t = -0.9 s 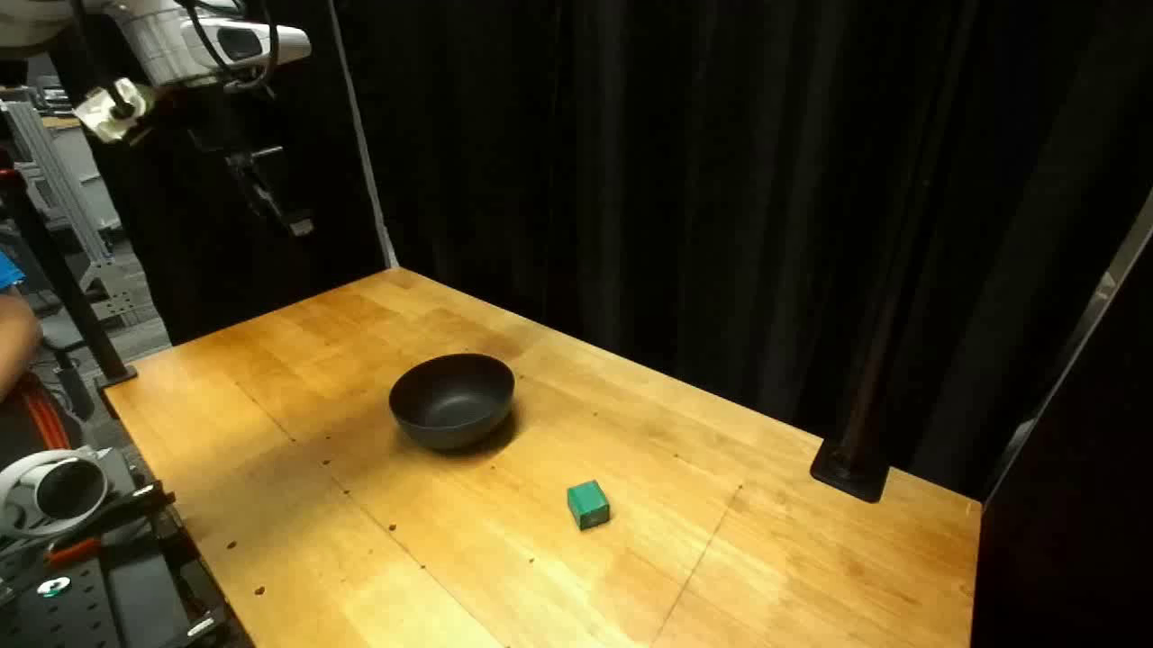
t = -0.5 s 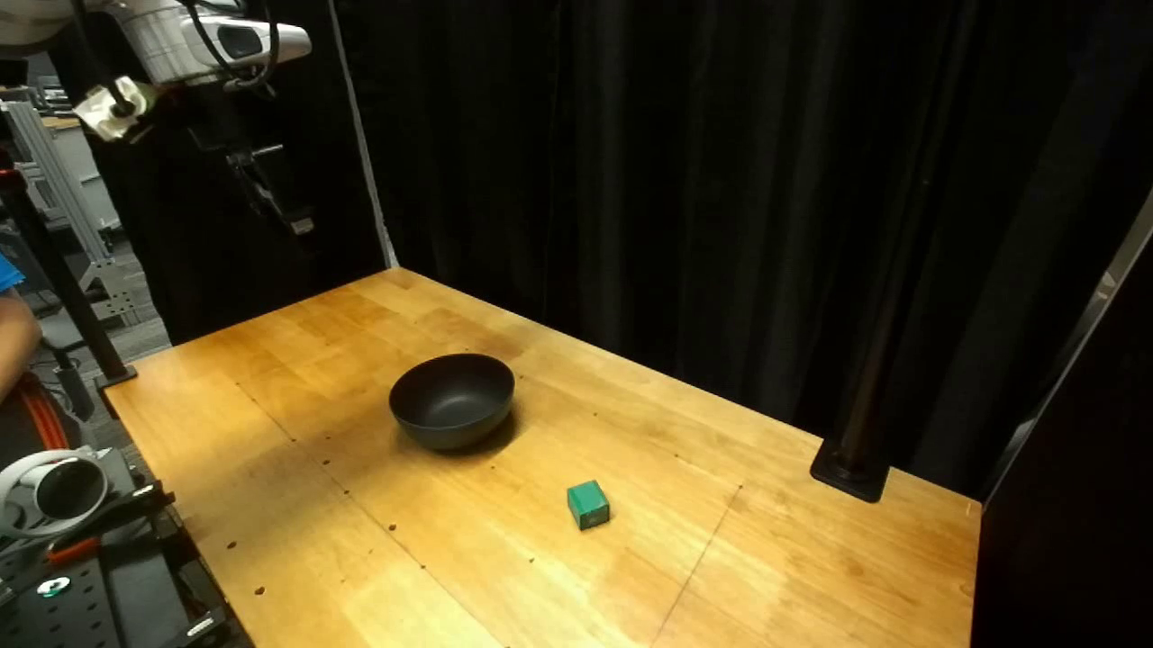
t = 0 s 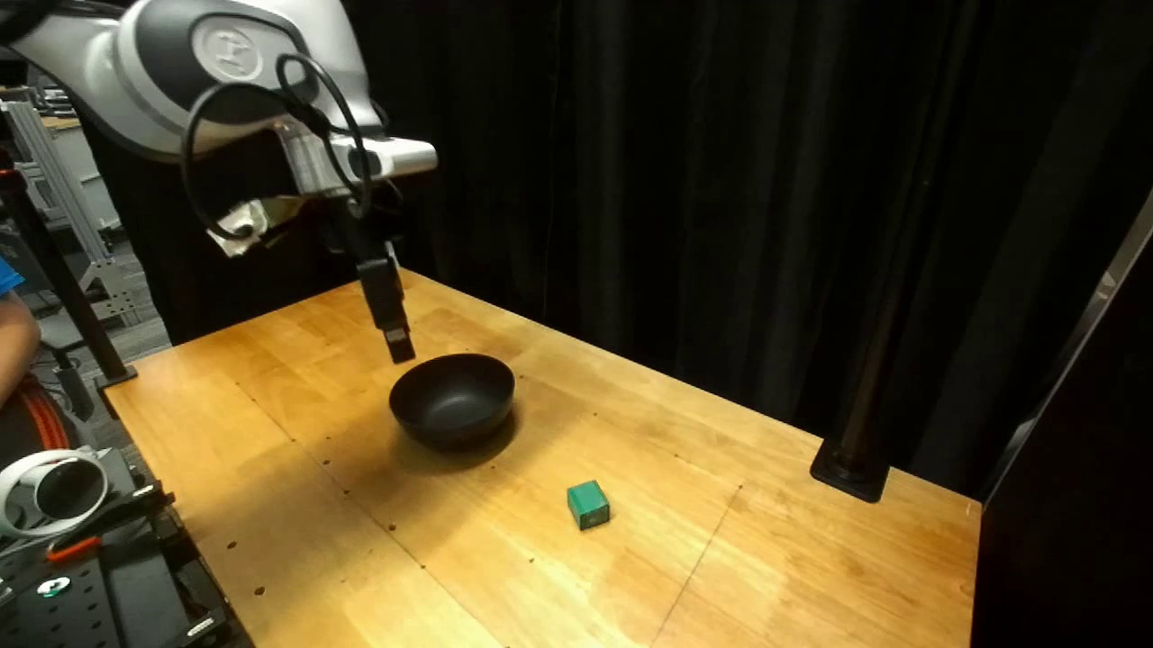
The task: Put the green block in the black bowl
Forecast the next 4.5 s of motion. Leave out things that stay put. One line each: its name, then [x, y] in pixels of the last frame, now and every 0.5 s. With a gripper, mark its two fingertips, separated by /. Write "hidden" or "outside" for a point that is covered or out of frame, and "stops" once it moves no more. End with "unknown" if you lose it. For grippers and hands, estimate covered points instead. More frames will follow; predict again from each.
green block: [587, 504] [589, 504] [590, 504] [589, 505] [587, 507] [586, 500] [587, 483] [563, 409] [494, 383] [452, 398]
gripper: [409, 361]/[404, 338] [518, 457]/[528, 419] [567, 500]/[593, 461] [567, 523]/[610, 490] [545, 516]/[584, 495] [558, 523]/[610, 495] [569, 521]/[604, 502] [559, 419]/[582, 405] [464, 355]/[488, 344] unknown

